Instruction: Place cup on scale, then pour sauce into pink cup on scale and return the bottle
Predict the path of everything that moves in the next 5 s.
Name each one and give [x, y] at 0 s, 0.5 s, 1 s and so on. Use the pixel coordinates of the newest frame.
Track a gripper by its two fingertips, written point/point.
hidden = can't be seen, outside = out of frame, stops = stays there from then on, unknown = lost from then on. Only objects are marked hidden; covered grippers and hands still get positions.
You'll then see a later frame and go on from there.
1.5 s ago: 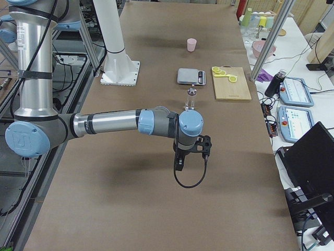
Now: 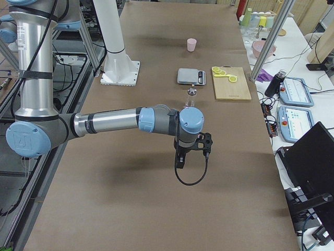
robot's left gripper: outside outside outside outside outside outside [190, 10]/[192, 14] [190, 27]/[193, 32] [189, 35]/[191, 40] [191, 39]/[192, 45] [191, 42]/[192, 46]
robot's right gripper: [181, 146]/[179, 164] [181, 145]/[179, 164] [183, 144]/[182, 162] [182, 143]/[181, 162] [182, 142]/[182, 160] stops

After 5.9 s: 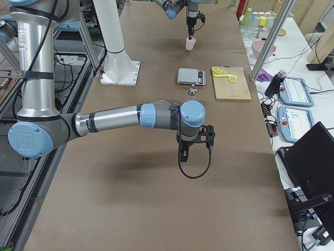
pink cup: [190, 43] [192, 50] [193, 56] [194, 62] [191, 66] [188, 70] hidden hidden [188, 70] stops
robot's left gripper: [189, 41]/[189, 41] [192, 37]/[192, 37] [192, 45]/[192, 46] [191, 60]/[191, 60] [187, 67]/[187, 67] [187, 67]/[187, 67] [186, 65]/[188, 68] [185, 59]/[189, 65] [189, 50]/[192, 56] [194, 41]/[197, 46] [201, 24]/[202, 31]
robot's right gripper: [184, 139]/[183, 158] [183, 139]/[183, 158] [183, 139]/[182, 158] [183, 139]/[182, 157] [184, 137]/[183, 155] [183, 122]/[186, 139] [180, 91]/[184, 107] [178, 75]/[180, 90] [177, 76]/[180, 88] [178, 82]/[181, 93] [181, 89]/[184, 100]

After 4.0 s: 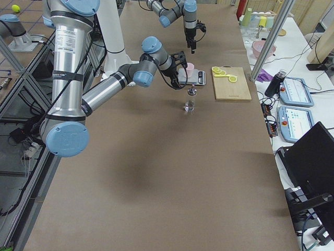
robot's left gripper: [189, 50]/[192, 56] [194, 40]/[197, 46] [201, 24]/[202, 30] [201, 12]/[201, 19] stops
robot's right gripper: [177, 76]/[180, 88] [178, 82]/[181, 93] [181, 89]/[184, 100] [182, 92]/[185, 103] [184, 94]/[188, 104] [186, 94]/[191, 103] [188, 95]/[193, 103] [189, 95]/[194, 102] [190, 95]/[194, 103] [191, 96]/[195, 102] [197, 94]/[202, 99]

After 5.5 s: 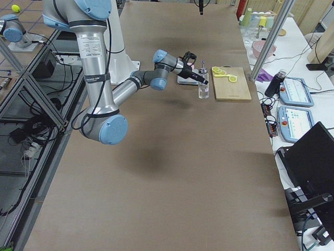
clear glass sauce bottle: [204, 83] [200, 79] [197, 76] [198, 76] [198, 76] [198, 76] [199, 75] [200, 74] [199, 76] [199, 78] [199, 80]
robot's left gripper: [201, 11]/[201, 18] [201, 11]/[200, 18] [200, 11]/[200, 18] [199, 10]/[199, 17] [199, 5]/[198, 12] [198, 4]/[197, 11] stops
robot's right gripper: [202, 82]/[207, 84] [199, 74]/[204, 72] [196, 75]/[201, 69] [195, 76]/[200, 69] [196, 78]/[201, 70] [197, 78]/[202, 70] [197, 77]/[202, 69] [197, 75]/[202, 67] [196, 75]/[201, 70] [197, 74]/[202, 74] [199, 79]/[203, 82]

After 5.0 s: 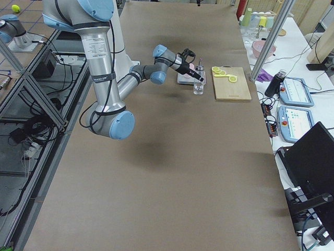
clear glass sauce bottle: [199, 79] [200, 86] [201, 92] [202, 97] [201, 98] [201, 99] [200, 99] [200, 99] [200, 99] hidden hidden
robot's left gripper: [199, 2]/[198, 9] [199, 1]/[198, 8] [199, 1]/[198, 8] [199, 1]/[198, 9] [199, 1]/[198, 8] [199, 1]/[198, 8] [199, 1]/[198, 8] [199, 1]/[197, 8] [198, 1]/[197, 8] outside/[196, 6] outside/[190, 1]
robot's right gripper: [198, 78]/[203, 81] [202, 83]/[205, 89] [203, 87]/[206, 94] [203, 93]/[206, 100] [203, 94]/[206, 101] [202, 94]/[205, 101] [201, 91]/[205, 101] [192, 86]/[197, 96] [193, 72]/[198, 82] [203, 96]/[210, 107] [204, 136]/[209, 151]

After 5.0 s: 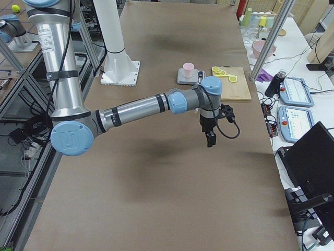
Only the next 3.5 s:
robot's right gripper: [204, 135]/[209, 150] [199, 145]/[204, 162] [194, 149]/[196, 167] [190, 149]/[190, 167] stops

